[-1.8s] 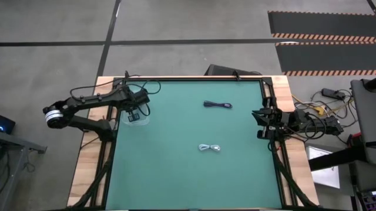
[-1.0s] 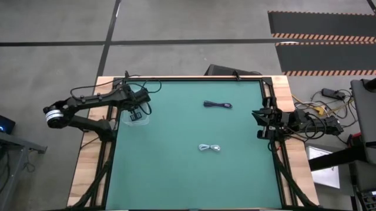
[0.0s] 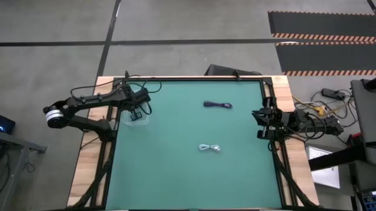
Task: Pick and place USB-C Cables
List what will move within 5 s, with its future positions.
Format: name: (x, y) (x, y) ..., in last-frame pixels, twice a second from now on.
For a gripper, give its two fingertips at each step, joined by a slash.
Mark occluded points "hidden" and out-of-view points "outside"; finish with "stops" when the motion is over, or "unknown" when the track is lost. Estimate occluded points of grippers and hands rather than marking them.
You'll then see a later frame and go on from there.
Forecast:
robot's left gripper: (133, 102)/(133, 102) (133, 102)/(133, 102) (133, 102)/(133, 102) (133, 102)/(133, 102) (133, 102)/(133, 102) (133, 101)/(134, 103) (133, 101)/(134, 103) (136, 97)/(138, 99) (151, 96)/(152, 98) (174, 119)/(175, 122) (183, 133)/(183, 137)
robot's right gripper: (252, 113)/(252, 112) (252, 113)/(252, 112) (252, 113)/(252, 112) (252, 113)/(252, 112) (252, 113)/(252, 112) (252, 113)/(252, 112) (252, 113)/(252, 112) (252, 113)/(252, 112) (251, 111)/(251, 111) (249, 112)/(249, 112) (240, 118)/(240, 118)

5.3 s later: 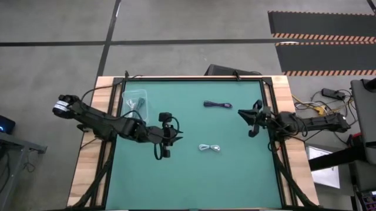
dark coiled USB-C cable: (217, 105) (217, 105) (217, 105) (217, 105) (217, 105) (217, 105) (217, 105) (217, 105) (216, 105) (211, 108) (203, 112)
robot's right gripper: (237, 113)/(237, 112) (233, 110)/(233, 110) (228, 107)/(229, 107) (222, 103)/(223, 103) (218, 101)/(218, 101) (215, 104)/(216, 100) (212, 105)/(214, 100) (211, 106)/(212, 102) (211, 105)/(211, 105) (208, 104)/(208, 104) (202, 112)/(202, 112)

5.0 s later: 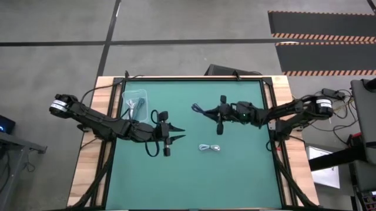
dark coiled USB-C cable: (203, 112) (198, 119) (193, 127) (190, 131) (190, 131) (189, 131) (188, 129) (187, 128) (184, 124) (176, 117) (160, 109)
robot's left gripper: (185, 131)/(185, 135) (186, 130)/(186, 133) (186, 128)/(186, 131) (186, 127)/(187, 134) (193, 129)/(194, 137) (194, 131)/(194, 134) (194, 132)/(194, 133) (193, 131)/(193, 131) (188, 123)/(188, 124) (179, 114)/(180, 115) (166, 107)/(167, 107)
robot's right gripper: (202, 112)/(202, 112) (200, 123)/(200, 123) (192, 132)/(192, 132) (192, 132)/(192, 132) (191, 132)/(191, 132) (191, 132)/(191, 132) (191, 134)/(190, 130) (190, 132)/(189, 125) (201, 127)/(201, 122) (211, 127)/(210, 123) (214, 129)/(214, 126)

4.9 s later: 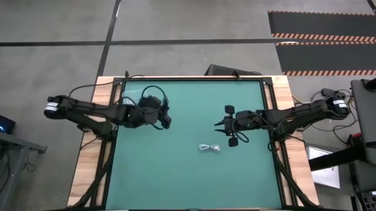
dark coiled USB-C cable: (164, 108) (147, 111) (137, 117) (136, 113) (133, 109) (135, 109) stops
robot's left gripper: (168, 107)/(169, 107) (156, 109)/(157, 110) (142, 110)/(142, 110) (139, 109)/(140, 109) (138, 105)/(138, 106) stops
robot's right gripper: (213, 129)/(213, 126) (219, 127)/(218, 126) (223, 125)/(223, 124) stops

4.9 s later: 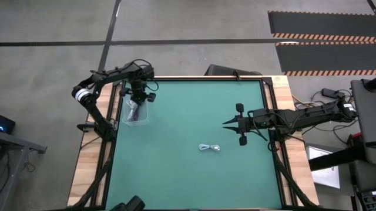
robot's left gripper: (140, 105)/(141, 105) (140, 107)/(141, 107) (140, 108)/(141, 108) (140, 107)/(141, 107) (139, 107)/(141, 108) (136, 108)/(138, 109) (138, 101)/(140, 102) (156, 95)/(157, 96) (171, 114)/(172, 116) (176, 132)/(177, 135) (177, 140)/(177, 143)
robot's right gripper: (223, 126)/(223, 124) (223, 126)/(223, 124) (223, 126)/(223, 124) (223, 126)/(223, 124) (223, 126)/(223, 124) (223, 126)/(223, 124) (223, 125)/(223, 123) (223, 124)/(223, 122) (221, 126)/(220, 124) (209, 138)/(209, 137) (205, 147)/(205, 146)

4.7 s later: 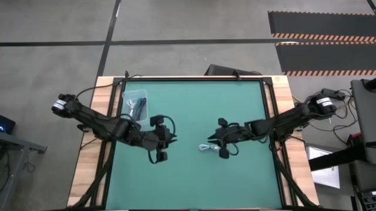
white coiled USB-C cable: (209, 148) (209, 148) (209, 148) (209, 148) (209, 148) (209, 147) (204, 146) (195, 144) stops
robot's left gripper: (177, 136)/(177, 139) (176, 141)/(177, 143) (176, 142)/(177, 145) (177, 142)/(177, 145) (177, 142)/(178, 145) (178, 142)/(178, 145) (181, 142)/(181, 145) (183, 142)/(183, 144) (183, 141)/(183, 144) (182, 145)/(182, 147) (188, 142)/(188, 150)
robot's right gripper: (205, 142)/(205, 140) (207, 150)/(207, 148) (207, 150)/(207, 146) (207, 149)/(207, 143) (204, 153)/(204, 146) (203, 150)/(203, 148) (200, 149)/(200, 148) (191, 146)/(191, 145) stops

